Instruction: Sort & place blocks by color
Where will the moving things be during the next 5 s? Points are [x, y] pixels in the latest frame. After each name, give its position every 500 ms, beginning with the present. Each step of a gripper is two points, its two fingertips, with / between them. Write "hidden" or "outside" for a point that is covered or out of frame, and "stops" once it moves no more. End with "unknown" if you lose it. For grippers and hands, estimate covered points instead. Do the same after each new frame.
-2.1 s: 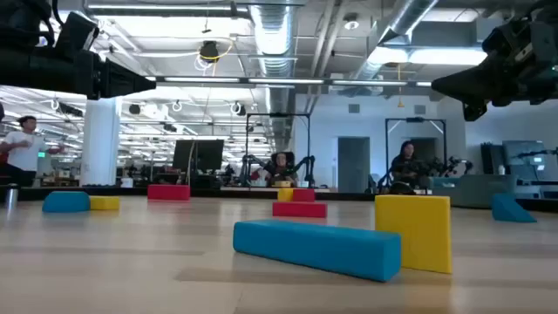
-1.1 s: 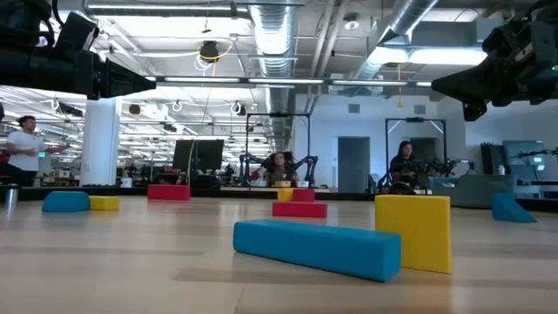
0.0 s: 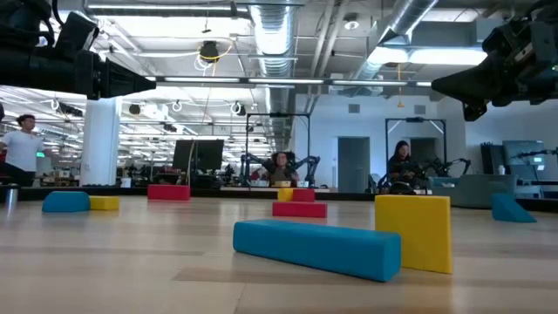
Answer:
robot's left gripper: [155, 87]/[155, 87] [153, 73]/[153, 73] [150, 59]/[150, 59] [147, 64]/[147, 64] [148, 60]/[148, 60] [155, 83]/[159, 82] [159, 79]/[163, 78] [160, 75]/[163, 73] [162, 68]/[165, 65] [170, 81]/[171, 77] [171, 62]/[171, 57]
robot's right gripper: [433, 86]/[432, 88] [432, 84]/[431, 85] [428, 80]/[428, 81] [427, 116]/[428, 117] [415, 105]/[421, 110] [409, 107]/[422, 116] [411, 88]/[424, 97] [414, 85]/[429, 95] [389, 108]/[402, 117] [358, 111]/[370, 121] [301, 112]/[314, 123]

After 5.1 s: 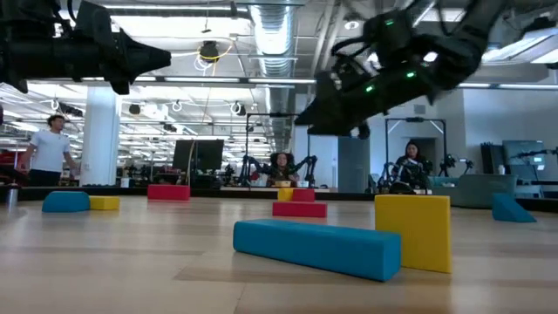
small red block: [303, 197] [303, 197] [311, 193] [324, 186] [365, 165] [436, 152] [466, 167] hidden hidden hidden hidden
robot's left gripper: [171, 62]/[171, 57] [170, 77]/[172, 73] [169, 84]/[171, 81] [168, 90]/[170, 87] [164, 100]/[168, 97] [165, 98]/[168, 94] [165, 92]/[169, 89] [165, 93]/[169, 90] [165, 93]/[169, 90] [167, 102]/[171, 99] [163, 140]/[169, 139]
robot's right gripper: [292, 125]/[307, 134] [291, 173]/[308, 173] [296, 194]/[313, 193] [307, 196]/[314, 196] [363, 162]/[368, 159] [443, 146]/[450, 141] [463, 183]/[470, 178] [470, 203]/[478, 192] [458, 185]/[470, 174] [415, 137]/[430, 134] [365, 103]/[375, 109]

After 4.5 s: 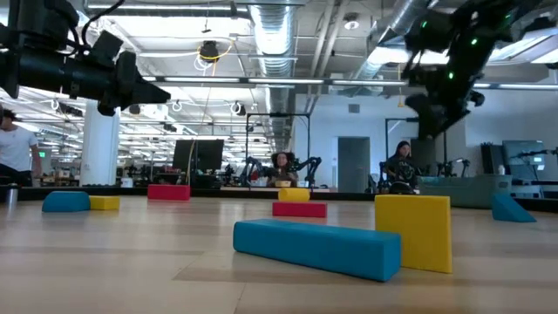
long red block: [168, 192] [168, 192] [168, 192] [168, 192] [161, 192] [161, 192] [166, 191] [200, 187] [235, 173] [269, 160] [273, 154]
robot's left gripper: [167, 102]/[171, 99] [163, 140]/[169, 139] [174, 151]/[179, 153] [160, 184]/[161, 193] [156, 188]/[154, 197] [157, 190]/[157, 194] [160, 191]/[161, 192] [197, 190]/[197, 191] [255, 168]/[254, 168] [268, 161]/[267, 161] [274, 155]/[274, 154]
robot's right gripper: [415, 137]/[430, 134] [365, 103]/[375, 109] [358, 131]/[368, 131] [351, 128]/[360, 129] [353, 130]/[360, 131] [353, 130]/[359, 131] [349, 128]/[353, 129] [305, 112]/[307, 118] [272, 119]/[276, 130] [273, 137]/[278, 146] [279, 143]/[280, 145]

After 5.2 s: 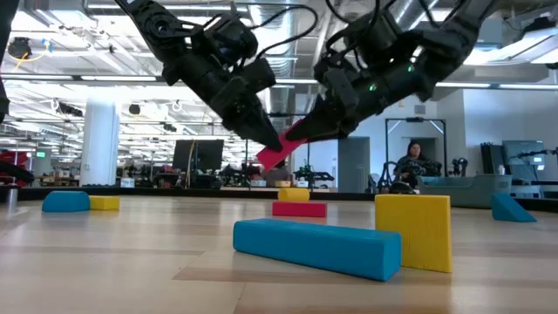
long red block: [282, 146] [347, 137] [398, 146] [439, 159] [450, 171] hidden hidden hidden hidden hidden hidden
robot's left gripper: [284, 148]/[283, 147] [279, 148]/[284, 149] [270, 84]/[275, 77] [245, 87]/[251, 81] [244, 88]/[250, 82] [242, 90]/[249, 86] [242, 90]/[249, 86] [242, 90]/[249, 86] [246, 83]/[251, 79] [255, 68]/[258, 62] [256, 74]/[255, 68]
robot's right gripper: [289, 138]/[290, 139] [347, 133]/[349, 132] [406, 145]/[409, 144] [436, 152]/[440, 151] [445, 169]/[454, 166] [435, 168]/[449, 163] [417, 141]/[429, 140] [407, 123]/[418, 124] [388, 129]/[393, 131] [350, 119]/[350, 128] [310, 170]/[312, 176]

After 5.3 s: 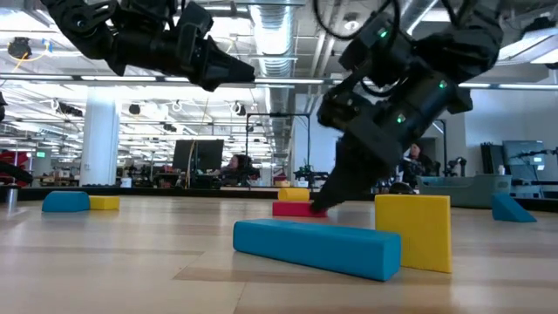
flat red block: [299, 209] [308, 197] [317, 185] [409, 158] [453, 167] hidden hidden hidden hidden hidden hidden
yellow cylinder block: [294, 195] [294, 195] [294, 195] [294, 195] [294, 195] [294, 195] [294, 195] [294, 195] [294, 195] [266, 194] [241, 193]
robot's left gripper: [255, 78]/[254, 72] [251, 90]/[252, 85] [244, 100]/[250, 96] [243, 104]/[248, 101] [243, 103]/[248, 99] [248, 99]/[249, 96] [243, 103]/[247, 102] [240, 109]/[244, 109] [224, 127]/[230, 132] [221, 130]/[228, 134] [212, 134]/[220, 139]
robot's right gripper: [311, 212]/[314, 211] [314, 216]/[316, 213] [333, 185]/[334, 184] [431, 151]/[438, 147] [473, 176]/[488, 167] [417, 166]/[436, 159] [338, 145]/[354, 148] [299, 170]/[303, 166] [299, 196]/[295, 187] [292, 189]/[289, 183] [311, 189]/[313, 189]

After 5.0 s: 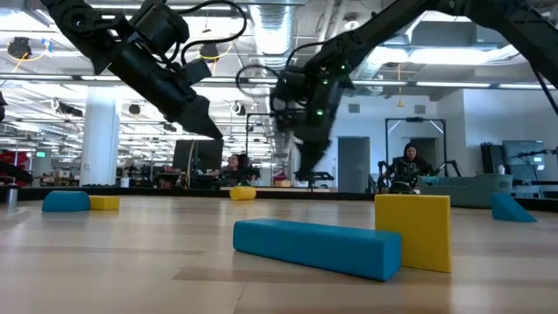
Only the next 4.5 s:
yellow cylinder block: [242, 193] [226, 192] [214, 192] [213, 192] [213, 192] [213, 192] [213, 192] [213, 192] [216, 192] [242, 170]
robot's left gripper: [213, 133]/[221, 138] [209, 136]/[217, 141] [193, 149]/[206, 151] [196, 149]/[206, 148] [196, 143]/[205, 141] [197, 145]/[206, 143] [210, 174]/[219, 174] [203, 183]/[217, 187] [205, 199]/[212, 201] [234, 176]/[238, 177]
robot's right gripper: [302, 184]/[305, 184] [321, 176]/[322, 175] [337, 166]/[338, 168] [315, 120]/[317, 125] [331, 141]/[334, 146] [323, 114]/[324, 120] [322, 106]/[322, 113] [328, 116]/[327, 123] [327, 117]/[328, 124] [330, 129]/[331, 134]

